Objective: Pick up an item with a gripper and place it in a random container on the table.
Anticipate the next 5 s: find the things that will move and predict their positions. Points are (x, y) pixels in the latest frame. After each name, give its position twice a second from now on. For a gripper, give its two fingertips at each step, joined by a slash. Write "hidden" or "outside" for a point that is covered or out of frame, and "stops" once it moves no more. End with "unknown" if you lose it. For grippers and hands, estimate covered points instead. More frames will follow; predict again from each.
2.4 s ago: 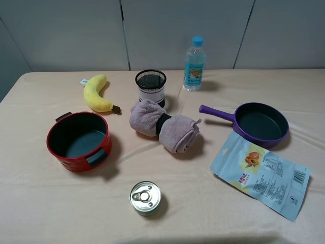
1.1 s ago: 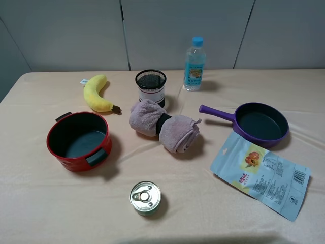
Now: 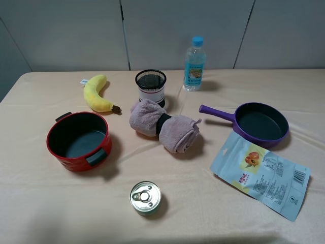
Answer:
small pull-tab tin can: (146, 198) (146, 198) (146, 198) (146, 198) (146, 198) (146, 198) (146, 198) (146, 198) (145, 198) (144, 194) (146, 191)
black robot gripper: outside (44, 133)/(51, 123) (97, 138)/(106, 130) (130, 165)/(139, 154) (144, 186)/(148, 168) (149, 201)/(146, 173) (153, 215)/(143, 178) (152, 217)/(142, 178) (150, 218)/(141, 182) (151, 210)/(143, 184) (152, 207)/(144, 181)

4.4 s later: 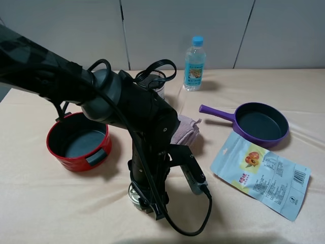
small pull-tab tin can: (144, 194) (146, 191) (147, 187) (147, 179) (150, 173) (150, 164) (145, 151) (131, 132) (109, 127) (86, 128) (66, 128)
black robot gripper: (150, 211)/(143, 185) (152, 208)/(144, 181) (153, 204)/(145, 178) (153, 197)/(145, 170) (157, 192)/(148, 163) (159, 184)/(149, 154) (154, 171)/(145, 142) (142, 150)/(134, 124) (121, 143)/(115, 119) (99, 142)/(94, 120) (80, 141)/(77, 120)

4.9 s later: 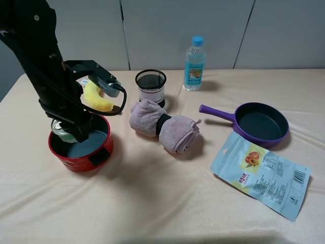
small pull-tab tin can: (66, 129) (66, 125) (70, 128) (71, 129) (81, 141) (84, 144) stops
black robot gripper: (80, 141)/(77, 120) (81, 137)/(77, 117) (84, 139)/(80, 120) (85, 140)/(81, 121) (89, 143)/(83, 119) (90, 143)/(83, 119) (88, 135)/(84, 114) (68, 120)/(74, 109) outside outside outside

